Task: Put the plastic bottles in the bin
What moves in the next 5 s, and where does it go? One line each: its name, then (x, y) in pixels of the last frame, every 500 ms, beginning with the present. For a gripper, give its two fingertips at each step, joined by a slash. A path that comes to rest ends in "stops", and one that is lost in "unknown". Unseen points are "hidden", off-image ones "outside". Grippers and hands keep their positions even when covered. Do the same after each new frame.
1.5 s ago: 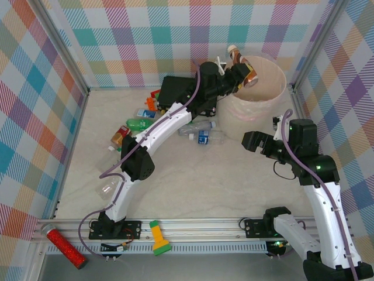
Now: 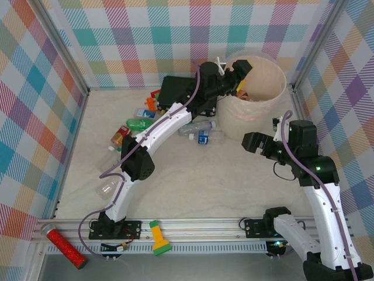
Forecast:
clear bottle with blue cap and blue label: hidden hidden (141, 156) (141, 156) (141, 156) (141, 156) (150, 156) (153, 158) (163, 147) (176, 135) (181, 134)
robot's left gripper: (245, 80)/(253, 67) (229, 79)/(241, 68) (168, 114)/(187, 104) (122, 147)/(144, 137) (126, 156)/(148, 154) (126, 155)/(147, 152) (141, 159)/(161, 157) (145, 163)/(159, 163) (154, 158)/(167, 159) (170, 144)/(183, 147) (172, 147)/(184, 151)
robot's right gripper: (244, 139)/(263, 144) (241, 139)/(260, 143) (232, 139)/(249, 139) (220, 135)/(237, 134) (216, 129)/(233, 128) (217, 130)/(234, 129) (217, 130)/(234, 128) (216, 130)/(233, 129) (213, 129)/(227, 131) (204, 119)/(211, 124) (185, 128)/(193, 132)

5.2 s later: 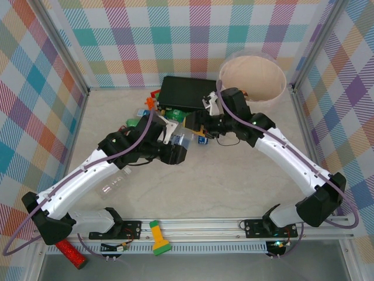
clear bottle with blue cap and blue label: (182, 135) (196, 123) (209, 111) (224, 98) (242, 87) (261, 75) (257, 85) (259, 95) hidden hidden hidden
robot's left gripper: (172, 149)/(184, 154) (174, 150)/(186, 155) (170, 143)/(189, 152) (164, 134)/(185, 142) (157, 132)/(179, 141) (152, 131)/(175, 139) (150, 131)/(173, 139) (153, 131)/(176, 139) (134, 135)/(158, 134) (109, 155)/(131, 147) (94, 180)/(112, 165)
robot's right gripper: (184, 125)/(192, 129) (182, 123)/(189, 126) (191, 116)/(196, 119) (245, 74)/(250, 78) (272, 57)/(279, 60) (270, 54)/(278, 56) (261, 52)/(276, 54) (254, 54)/(278, 56) (243, 52)/(268, 53) (217, 76)/(241, 76) (217, 83)/(240, 83)

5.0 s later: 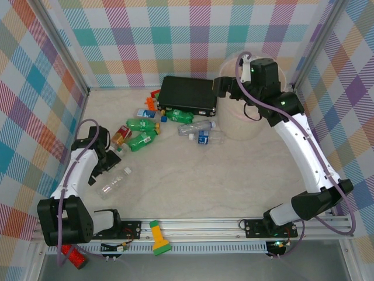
unlabelled clear bottle with white cap: (114, 183) (126, 181) (140, 180) (142, 180) (140, 179) (152, 148) (168, 118) (172, 114) (178, 111) (207, 92) (244, 70)
robot's left gripper: (94, 179)/(112, 165) (113, 181)/(127, 164) (133, 178)/(148, 164) (134, 186)/(153, 179) (134, 192)/(147, 189) (147, 160)/(159, 158) (167, 135)/(178, 133) (173, 132)/(182, 130) (171, 131)/(186, 127) (155, 128)/(174, 123) (152, 132)/(170, 127)
robot's right gripper: (217, 83)/(240, 83) (219, 86)/(241, 86) (217, 86)/(239, 86) (216, 86)/(238, 87) (213, 87)/(234, 89) (200, 94)/(212, 98) (177, 108)/(187, 112) (168, 113)/(178, 118) (168, 115)/(175, 118) (202, 86)/(210, 91) (239, 63)/(249, 68)

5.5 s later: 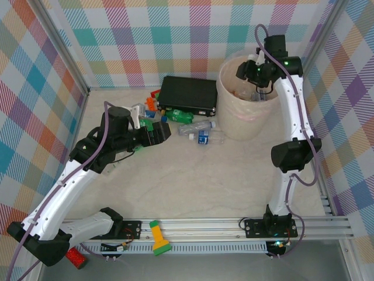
unlabelled clear bottle with white cap: (247, 78) (246, 78) (241, 95) (247, 97) hidden hidden hidden hidden hidden hidden hidden
square clear bottle with white-green label: (111, 161) (111, 161) (111, 161) (111, 161) (111, 161) (111, 161) (111, 161) (117, 163) (129, 164) (127, 159) (126, 153)
robot's left gripper: (150, 133)/(168, 129) (146, 135)/(165, 130) (147, 136)/(167, 131) (146, 135)/(166, 130) (123, 142)/(145, 135) (100, 147)/(118, 136) (98, 151)/(115, 139) (108, 161)/(123, 147) (116, 172)/(134, 160) (119, 176)/(134, 167) (120, 172)/(130, 165)
robot's right gripper: (240, 75)/(250, 80) (238, 76)/(250, 81) (235, 74)/(254, 82) (238, 66)/(258, 74) (211, 87)/(232, 90) (194, 96)/(214, 97) (198, 103)/(218, 103) (198, 104)/(218, 104) (196, 105)/(216, 105) stops

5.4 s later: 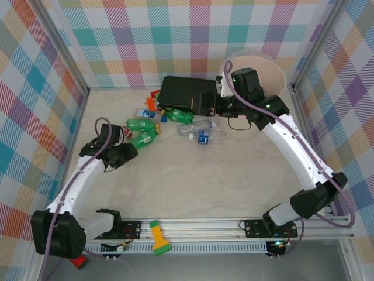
square clear bottle with white-green label: (124, 149) (142, 137) (160, 125) (175, 114) (187, 104) (222, 86) (250, 77) (256, 85) (255, 91) (251, 95) hidden
robot's left gripper: (124, 160)/(133, 154) (152, 135)/(162, 133) (171, 130)/(180, 129) (170, 130)/(181, 129) (162, 128)/(182, 126) (150, 124)/(170, 121) (150, 125)/(170, 122) (147, 126)/(168, 123) (147, 127)/(168, 124) (151, 130)/(172, 127) (154, 138)/(175, 133)
robot's right gripper: (193, 105)/(211, 107) (185, 104)/(197, 108) (168, 114)/(179, 118) (167, 114)/(174, 117) (176, 107)/(184, 110) (219, 74)/(229, 78) (246, 72)/(257, 76) (251, 78)/(262, 81) (247, 77)/(268, 83) (250, 71)/(271, 78) (231, 101)/(251, 106)

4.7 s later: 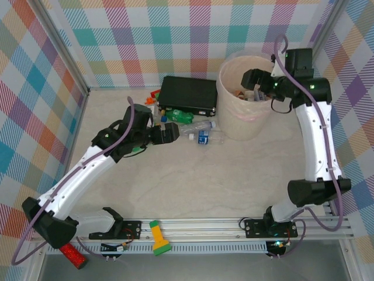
green bottle with yellow cap: (143, 140) (143, 140) (144, 141) (148, 143) (151, 145) (158, 139) (168, 127) (179, 120) (190, 117) (199, 110) (215, 96)
robot's left gripper: (154, 133)/(175, 130) (147, 136)/(168, 131) (128, 134)/(147, 130) (137, 138)/(155, 134) (144, 149)/(159, 147) (147, 155)/(157, 154) (157, 143)/(168, 143) (179, 127)/(189, 126) (188, 128)/(198, 127) (188, 129)/(202, 127) (178, 121)/(196, 118)
robot's right gripper: (244, 81)/(265, 88) (224, 106)/(244, 108) (220, 106)/(239, 109) (220, 106)/(239, 109) (219, 106)/(238, 109) (218, 107)/(237, 111) (211, 104)/(224, 111) (192, 109)/(202, 115) (183, 112)/(193, 118) (183, 112)/(191, 117) (208, 88)/(218, 92)

